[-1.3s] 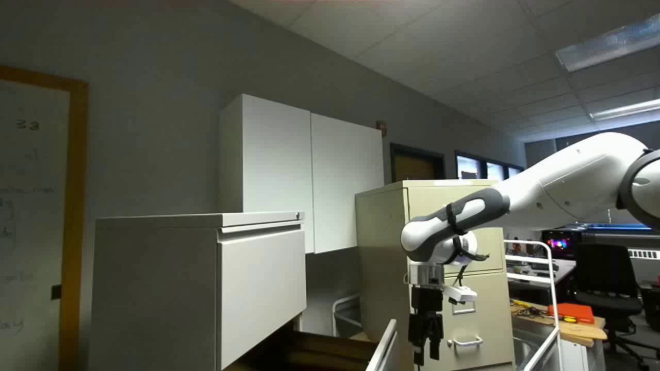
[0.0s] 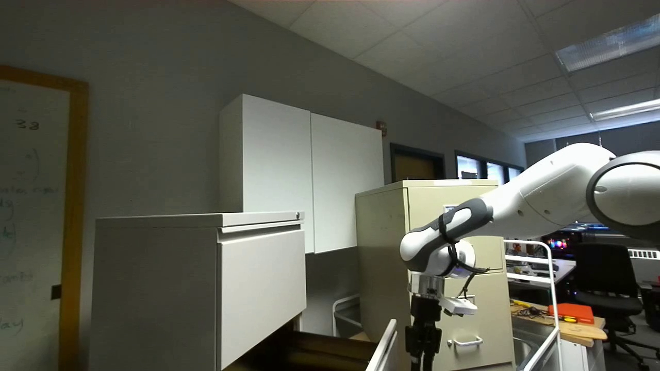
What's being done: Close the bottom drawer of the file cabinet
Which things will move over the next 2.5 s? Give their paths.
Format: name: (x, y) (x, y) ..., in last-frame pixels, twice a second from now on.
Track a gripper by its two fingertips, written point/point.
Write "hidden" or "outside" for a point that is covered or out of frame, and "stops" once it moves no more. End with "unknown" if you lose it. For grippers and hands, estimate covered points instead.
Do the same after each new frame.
light gray file cabinet drawer: (326, 353) (319, 353) (311, 353) (302, 353) (292, 353) (283, 354)
gripper: outside (392, 364)/(391, 364) (365, 346)/(365, 346) (333, 335)/(333, 335) (313, 332)/(313, 332) (299, 330)/(299, 329)

